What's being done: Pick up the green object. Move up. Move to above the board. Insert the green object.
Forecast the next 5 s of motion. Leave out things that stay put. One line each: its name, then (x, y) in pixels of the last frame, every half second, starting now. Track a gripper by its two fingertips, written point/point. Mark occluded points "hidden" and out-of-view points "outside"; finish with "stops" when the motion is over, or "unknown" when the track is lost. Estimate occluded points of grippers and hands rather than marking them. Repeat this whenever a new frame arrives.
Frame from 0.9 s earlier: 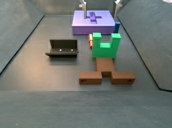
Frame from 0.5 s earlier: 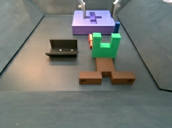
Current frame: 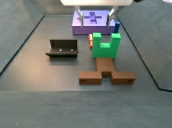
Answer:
green U-shaped block: (105, 46) (105, 46) (105, 46) (101, 46) (101, 45) (100, 44) (102, 32) (104, 17) (105, 3) hidden hidden
gripper: (82, 26)/(106, 26) (80, 33)/(102, 34) (80, 37)/(101, 38) (84, 39)/(97, 40) (86, 39)/(96, 39) (86, 37)/(95, 38) (85, 37)/(94, 38) (85, 26)/(95, 27) outside outside outside

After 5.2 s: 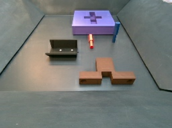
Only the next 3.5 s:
green U-shaped block: hidden hidden (94, 1) (95, 3) (94, 7) (94, 10) (93, 10) (93, 14)
gripper: outside outside outside outside (83, 2)/(89, 2) (83, 3)/(89, 3) (83, 5)/(89, 5) (83, 9)/(89, 9)

